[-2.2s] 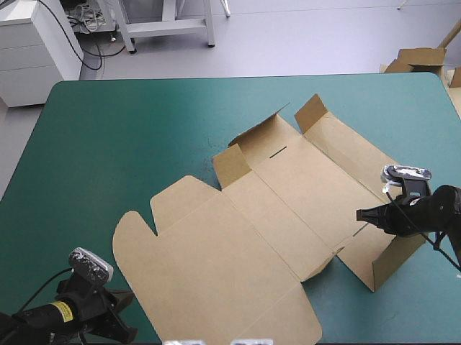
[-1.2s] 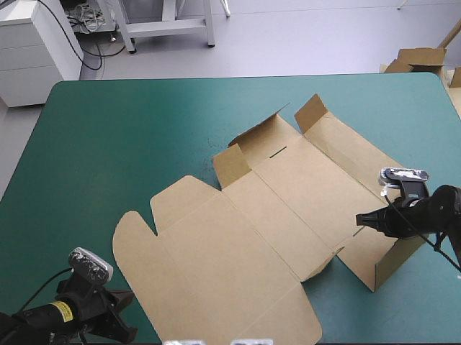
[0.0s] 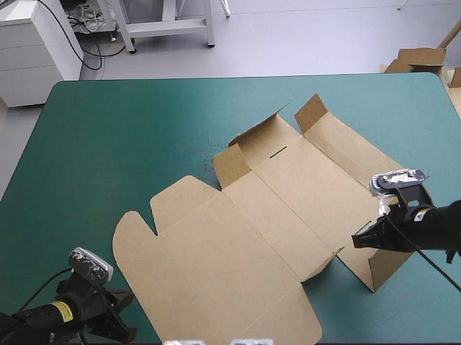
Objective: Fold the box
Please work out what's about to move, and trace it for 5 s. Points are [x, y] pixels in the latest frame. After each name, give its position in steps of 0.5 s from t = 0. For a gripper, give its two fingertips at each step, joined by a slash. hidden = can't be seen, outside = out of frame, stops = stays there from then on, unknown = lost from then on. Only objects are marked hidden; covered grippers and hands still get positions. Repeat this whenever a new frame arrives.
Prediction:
right gripper: [370, 237]/[371, 242] [377, 242]/[378, 247] [385, 246]/[386, 253] [371, 262]/[371, 269] [355, 269]/[364, 289] [353, 261]/[361, 290] [358, 248]/[357, 279] [327, 256]/[349, 270] [324, 253]/[344, 269] [322, 252]/[340, 266] [321, 258]/[332, 267]

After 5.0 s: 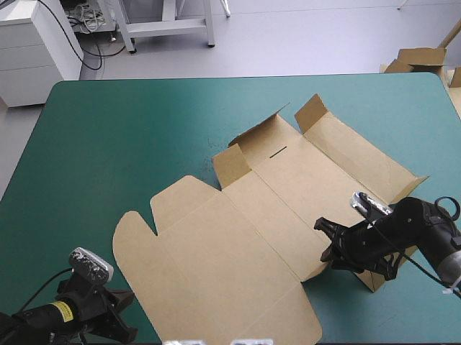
brown cardboard box: [269, 230] [271, 229] [268, 225] [271, 212] [244, 219] [214, 236] [210, 245] stops
right gripper: [321, 259]/[332, 267] [330, 262]/[333, 266] [339, 238]/[343, 241] [325, 170]/[328, 170] [276, 156]/[278, 154] [229, 169]/[230, 165] [214, 175]/[214, 171] [216, 174]/[217, 166] [248, 160]/[250, 151] [347, 137]/[348, 139] [392, 169]/[392, 176]

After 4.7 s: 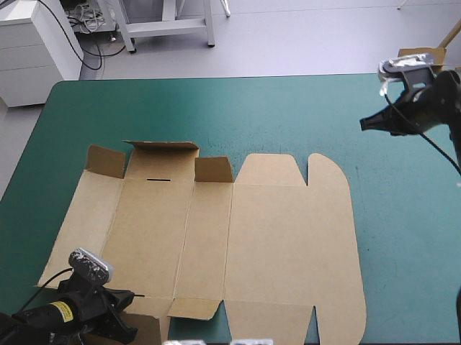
left gripper: [134, 294]/[130, 301] [134, 292]/[130, 300] [140, 261]/[138, 268] [94, 187]/[95, 193] [29, 172]/[30, 178] [21, 190]/[23, 197] [60, 235]/[53, 237] [68, 243]/[58, 246] [74, 246]/[65, 250] [81, 249]/[72, 254] [87, 252]/[79, 257]
right gripper: [391, 127]/[392, 134] [392, 204]/[393, 210] [392, 239]/[393, 245] stops

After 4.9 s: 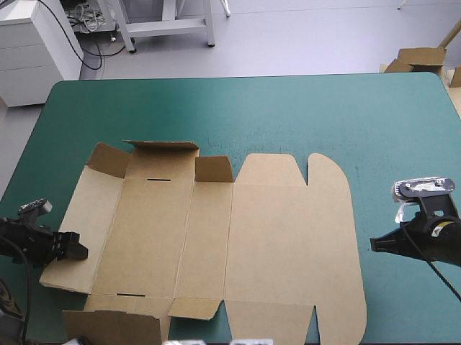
brown cardboard box: [211, 245] [212, 244] [210, 243] [218, 229] [256, 231] [287, 235] [290, 239] stops
left gripper: [87, 252]/[79, 257] [88, 253]/[84, 255] [90, 246]/[86, 248] [103, 182]/[100, 184] [159, 155]/[157, 155] [213, 150]/[212, 147] [234, 154]/[234, 151] [247, 158]/[247, 154] [251, 158]/[251, 154] stops
right gripper: [392, 236]/[393, 242] [392, 236]/[393, 242] [392, 236]/[393, 242] [392, 236]/[393, 242] [391, 236]/[392, 242] [390, 237]/[390, 243] [390, 237]/[390, 244] [387, 234]/[390, 247] [377, 222]/[381, 247] [369, 193]/[370, 221] [373, 133]/[371, 159]

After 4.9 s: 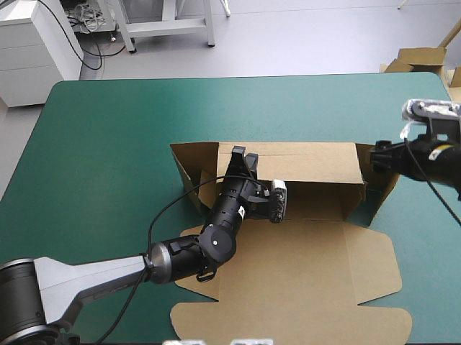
right gripper: [377, 143]/[374, 170] [363, 103]/[361, 127] [364, 113]/[361, 135] [365, 136]/[363, 159] [360, 166]/[363, 190] [354, 192]/[361, 215] [350, 187]/[360, 210] [373, 156]/[378, 183] [370, 118]/[372, 143] [363, 120]/[362, 143] [368, 132]/[367, 156]

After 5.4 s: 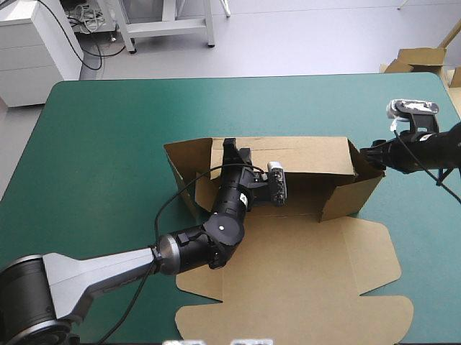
brown cardboard box: [287, 239] [285, 239] [283, 240] [280, 241] [278, 242] [278, 242] [278, 242] [278, 241] [278, 240] [280, 240] [285, 240]
left gripper: [245, 152]/[246, 149] [244, 152]/[245, 148] [245, 151]/[245, 148] [245, 151]/[246, 148] [246, 152]/[246, 148] [246, 152]/[246, 149] [246, 152]/[246, 149] [246, 152]/[246, 149] [247, 154]/[248, 147] [254, 165]/[254, 150] [263, 181]/[264, 157]
right gripper: [372, 143]/[372, 167] [375, 154]/[373, 178] [376, 161]/[376, 187] [368, 174]/[371, 200] [356, 192]/[363, 217] [343, 197]/[353, 221] [336, 191]/[344, 213] [332, 184]/[336, 204] [335, 181]/[337, 201] [339, 178]/[341, 196] [344, 175]/[344, 193]

